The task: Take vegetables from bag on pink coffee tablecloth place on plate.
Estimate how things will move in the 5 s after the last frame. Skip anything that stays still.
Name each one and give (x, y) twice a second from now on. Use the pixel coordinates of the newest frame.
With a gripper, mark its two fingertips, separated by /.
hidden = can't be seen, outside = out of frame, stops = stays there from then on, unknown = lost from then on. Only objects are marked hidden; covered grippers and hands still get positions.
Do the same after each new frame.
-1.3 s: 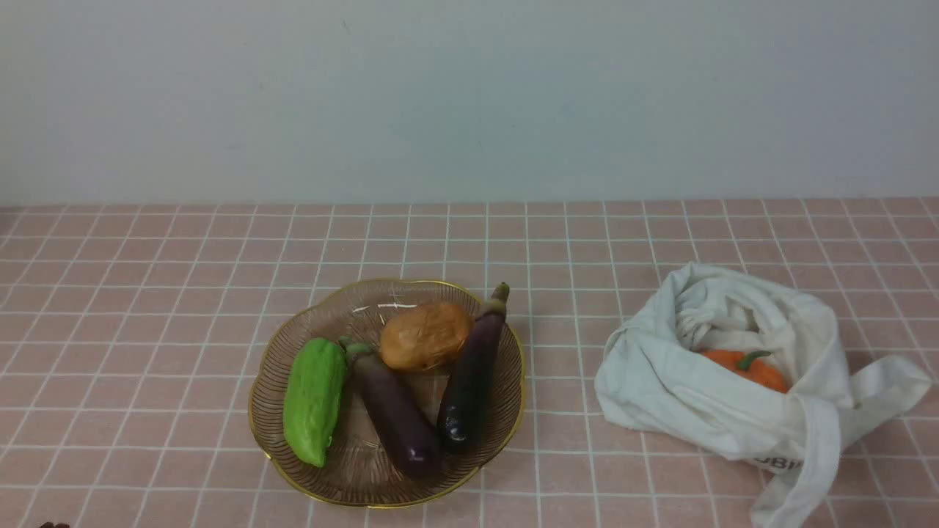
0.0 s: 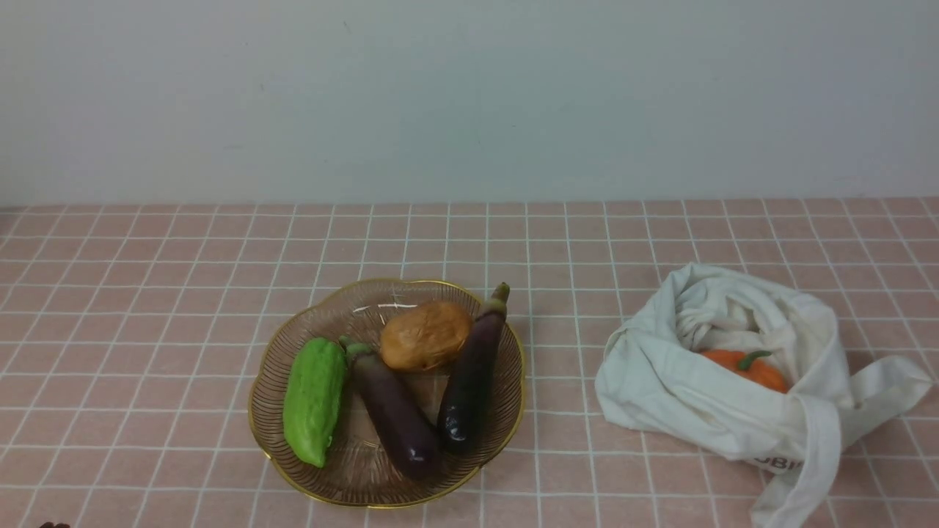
small orange pumpkin: (741, 384) (741, 384) (741, 384) (741, 385) (741, 385) (741, 386) (734, 299) (671, 246) (434, 336) (411, 379) (405, 377)
purple eggplant: (395, 414) (395, 414) (395, 414) (395, 414) (395, 414) (395, 414) (395, 414) (395, 414) (393, 417) (365, 424) (349, 425)
robot's right gripper: outside outside (902, 325)/(902, 325) (792, 350)/(823, 359) (740, 344)/(778, 353) (746, 358)/(756, 360) (757, 295)/(760, 295) (698, 152)/(702, 153) (415, 285)/(419, 284) (402, 339)/(428, 328) (499, 117)/(532, 108)

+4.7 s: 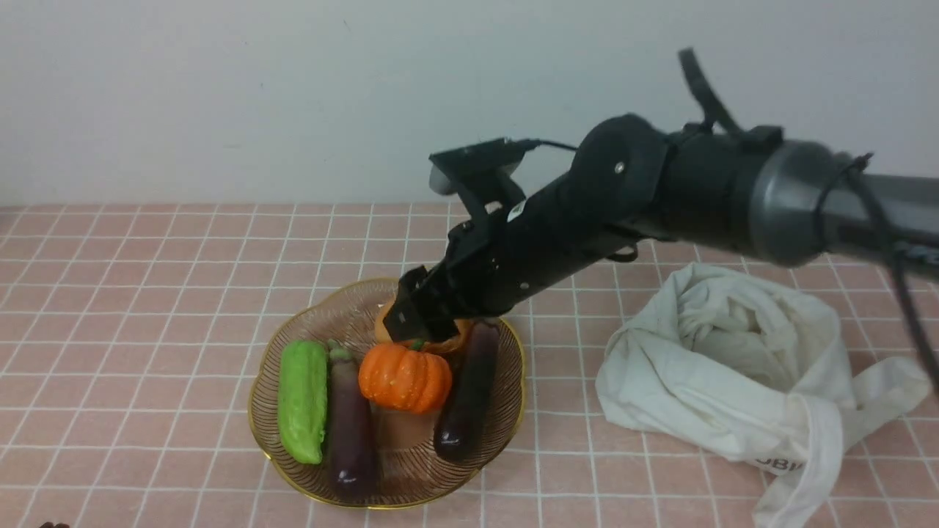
robot's right gripper: (393, 329)/(437, 309) outside outside outside outside outside outside stops

